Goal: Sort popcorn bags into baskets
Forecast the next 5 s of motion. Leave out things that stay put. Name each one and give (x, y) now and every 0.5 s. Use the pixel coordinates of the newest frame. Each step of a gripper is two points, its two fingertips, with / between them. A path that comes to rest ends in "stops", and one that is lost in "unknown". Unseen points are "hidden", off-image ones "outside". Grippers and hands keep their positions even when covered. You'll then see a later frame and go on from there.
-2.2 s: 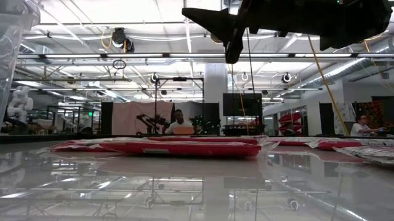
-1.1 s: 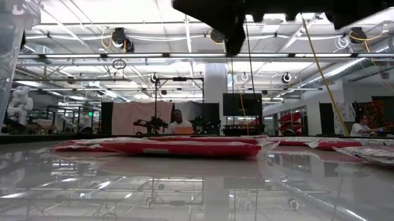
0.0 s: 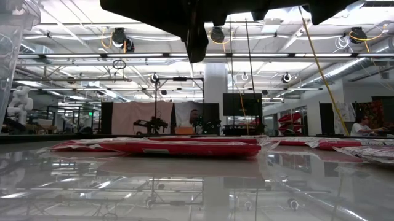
red popcorn bag: (182, 147) (182, 147) (182, 147) (182, 147) (182, 147) (182, 148) (178, 147) (175, 147) (171, 141) (164, 131) (157, 122)
clear plastic bin: (10, 63) (10, 63) (14, 69) (16, 72) (18, 76) stops
robot's left gripper: outside outside outside outside outside outside (116, 17)/(115, 16) (128, 21)/(128, 20) (131, 37)/(131, 36) (138, 35)/(138, 34) (138, 28)/(137, 27)
robot's right gripper: outside/(108, 7) outside/(108, 8) outside/(108, 8) outside/(109, 8) (159, 59)/(164, 66) (235, 132)/(231, 124) (240, 157)/(235, 144) (238, 113)/(232, 106) (240, 139)/(235, 130) (238, 167)/(238, 162) (214, 109)/(214, 109)

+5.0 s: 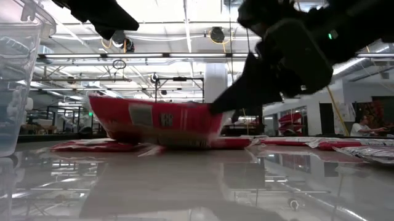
red popcorn bag: (157, 122) (157, 116) (157, 111) (156, 107) (157, 101) (153, 45) (135, 15) (138, 15) (140, 14) (143, 10) (152, 7)
robot's left gripper: (138, 28)/(137, 27) (141, 18)/(137, 12) (159, 42)/(153, 28) (161, 84)/(162, 78) (152, 92)/(152, 91) (145, 34)/(145, 34) (126, 3)/(126, 5) outside (131, 8)/(131, 10) (133, 8)/(133, 10) outside
robot's right gripper: (214, 109)/(214, 109) (206, 64)/(206, 64) (197, 69)/(197, 69) (196, 77)/(196, 77) (193, 69)/(193, 69) (198, 22)/(202, 27) outside/(185, 7) outside/(176, 16) (170, 5)/(173, 25) (171, 18)/(172, 20) outside

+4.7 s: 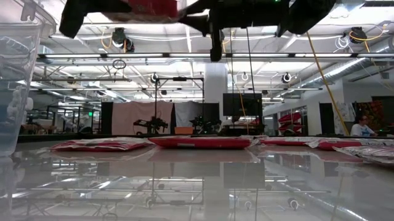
red popcorn bag: (145, 8) (156, 7) (170, 10) (164, 5) (151, 4) (139, 2) hidden hidden hidden hidden hidden
robot's left gripper: (132, 2)/(132, 8) outside outside outside outside outside outside outside outside outside outside
robot's right gripper: (172, 13)/(172, 14) outside outside outside outside outside outside outside outside outside outside

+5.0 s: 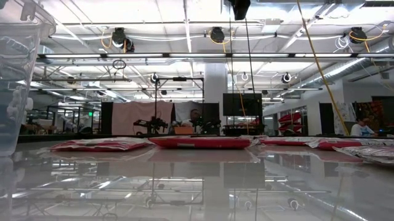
red popcorn bag: (201, 142) (201, 142) (201, 142) (201, 142) (201, 142) (199, 142) (193, 142) (187, 122) (201, 98) (214, 71) (213, 47)
robot's left gripper: outside outside (85, 2)/outside (123, 22)/(123, 20) (136, 38)/(137, 35) (144, 42)/(146, 40) (156, 59)/(158, 58) (170, 45)/(170, 38) (189, 46)/(190, 32) (187, 58)/(192, 46) (191, 51)/(193, 34)
robot's right gripper: outside outside (199, 39)/(205, 48) (223, 108)/(227, 107) (256, 136)/(258, 130) (250, 145)/(255, 144) (239, 147)/(239, 147) (232, 102)/(232, 102) (231, 54)/(231, 54) (223, 24)/(223, 24) outside

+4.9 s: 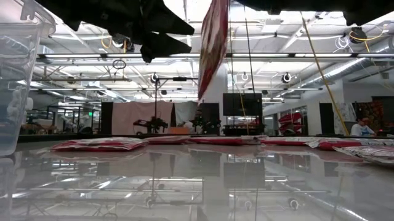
red popcorn bag: (213, 48) (213, 43) (205, 52) (197, 61) (189, 70) (164, 73) (158, 75) (155, 76) (155, 79) (163, 82) (175, 68)
robot's left gripper: (191, 49)/(193, 33) (201, 50)/(198, 29) (209, 40)/(202, 22) (202, 52)/(201, 48) (181, 60)/(180, 58) (159, 62)/(159, 61) (154, 66)/(153, 66) (153, 66)/(153, 66) (153, 67)/(152, 66) (140, 51)/(143, 40) (139, 44)/(144, 35)
robot's right gripper: outside outside outside (215, 16)/(215, 16) (227, 46)/(229, 48) (213, 23)/(218, 29) (181, 20)/(188, 26) (168, 64)/(173, 66) (165, 70)/(166, 70) (175, 78)/(175, 78) (187, 65)/(187, 65)

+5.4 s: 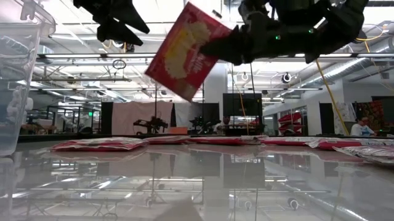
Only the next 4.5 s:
red popcorn bag: (188, 52) (188, 26) (184, 4) (163, 4) (155, 3) (143, 2) (123, 2) hidden hidden hidden
robot's left gripper: (142, 44)/(148, 33) (152, 25)/(155, 12) (153, 9)/outside (149, 0)/outside outside outside outside outside outside outside
robot's right gripper: (200, 48)/(200, 48) (206, 20)/(206, 20) outside outside outside outside outside (159, 48)/(161, 55) (175, 67)/(174, 72) (177, 71)/(177, 76)

